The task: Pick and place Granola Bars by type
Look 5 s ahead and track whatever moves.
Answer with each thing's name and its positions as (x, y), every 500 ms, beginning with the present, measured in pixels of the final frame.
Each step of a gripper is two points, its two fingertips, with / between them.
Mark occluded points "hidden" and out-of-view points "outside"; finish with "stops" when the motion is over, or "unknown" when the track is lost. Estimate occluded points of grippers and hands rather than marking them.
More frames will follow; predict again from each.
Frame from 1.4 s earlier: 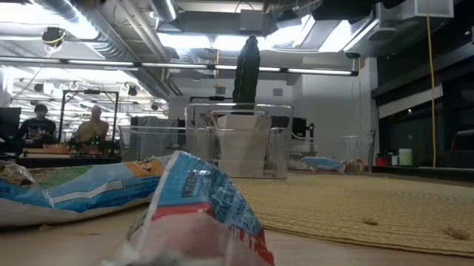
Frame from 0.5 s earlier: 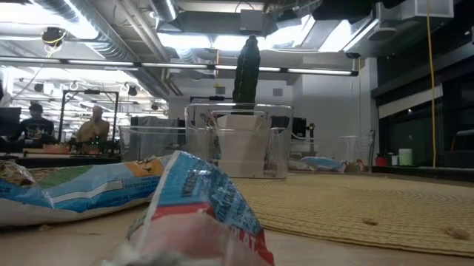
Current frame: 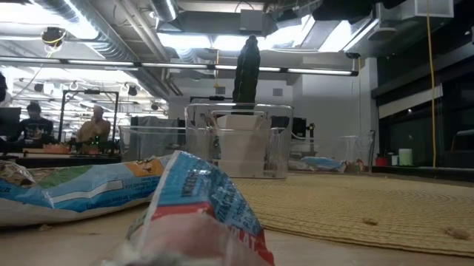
blue granola bar: hidden hidden hidden (246, 70) (247, 111) (247, 140) (247, 149) (246, 154) (245, 159) (239, 161) (234, 163)
robot's left gripper: outside (234, 3)/(234, 2) (230, 48)/(230, 48) (230, 75)/(230, 74) (238, 113)/(238, 113) (233, 142)/(233, 142) (230, 144)/(230, 144) (230, 148)/(230, 148) (230, 152)/(230, 152) (229, 150)/(229, 150) (233, 107)/(233, 105)

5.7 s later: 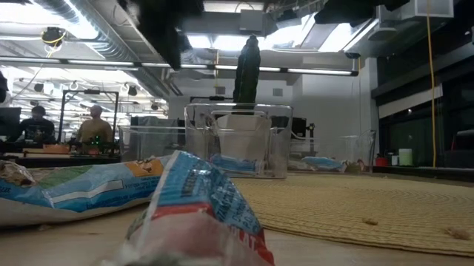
robot's left gripper: (177, 72)/(172, 67) (115, 1)/outside (31, 33)/(7, 18) outside outside outside outside outside outside outside outside

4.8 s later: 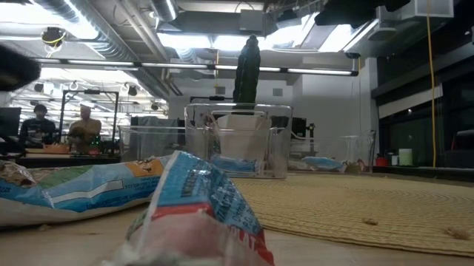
blue granola bar: hidden hidden (4, 24) hidden hidden hidden (223, 23) (227, 49) (226, 64) (228, 66) (238, 90)
robot's left gripper: outside outside outside outside outside outside outside (255, 37)/(255, 37) (242, 53)/(241, 52) (251, 47)/(250, 47) (258, 75)/(257, 75)

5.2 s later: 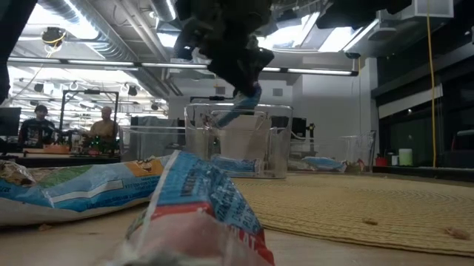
blue granola bar: (234, 163) (234, 163) (241, 162) (247, 162) (246, 165) stops
blue granola bar: (238, 106) (237, 136) (244, 146) (248, 154) (246, 157) (243, 160) stops
clear plastic bin: (238, 141) (238, 141) (248, 136) (258, 132) (262, 136) (266, 139) stops
round woven placemat: (348, 202) (348, 202) (352, 202) (356, 203) stops
robot's left gripper: (252, 95)/(251, 95) (251, 125)/(250, 125) (250, 133)/(249, 134) (253, 143)/(252, 144) (250, 146)/(245, 147) (247, 81)/(239, 81) outside outside outside outside outside
robot's right gripper: (326, 16)/(317, 26) (326, 16)/(317, 26) (326, 16)/(317, 26) (327, 16)/(317, 26) (327, 16)/(317, 26) (327, 16)/(317, 26) (339, 2)/(317, 13) outside/(267, 4) outside (363, 46)/(233, 42) (283, 101)/(161, 78)

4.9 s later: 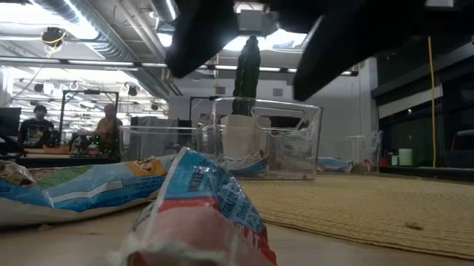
red and blue granola bar: (199, 214) (199, 214) (199, 214) (207, 214) (215, 211) (237, 138) (259, 65) hidden hidden hidden (300, 11)
robot's right gripper: (293, 93)/(175, 71) (294, 189)/(164, 157) (253, 173)/(170, 156) (244, 216)/(164, 198) (228, 213)/(178, 202) (207, 36)/(199, 36) (260, 38)/(253, 41) (277, 34)/(273, 37) outside outside (299, 14)/(299, 14)

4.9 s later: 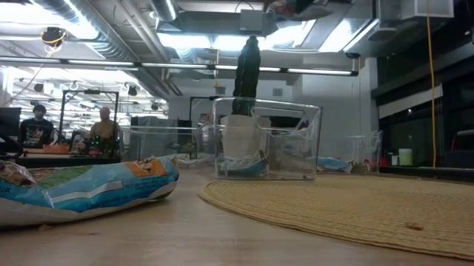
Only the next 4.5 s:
red and blue granola bar: (299, 9) (305, 21) (329, 73) (327, 95) (327, 120) (330, 131) (333, 141) (331, 150) (330, 159) (331, 160)
robot's right gripper: (297, 12)/(297, 13) (305, 30)/(306, 30) (319, 76)/(320, 76) (322, 96)/(322, 96) (321, 120)/(321, 121) (323, 132)/(324, 132) (327, 142)/(327, 142) (323, 156)/(323, 156) stops

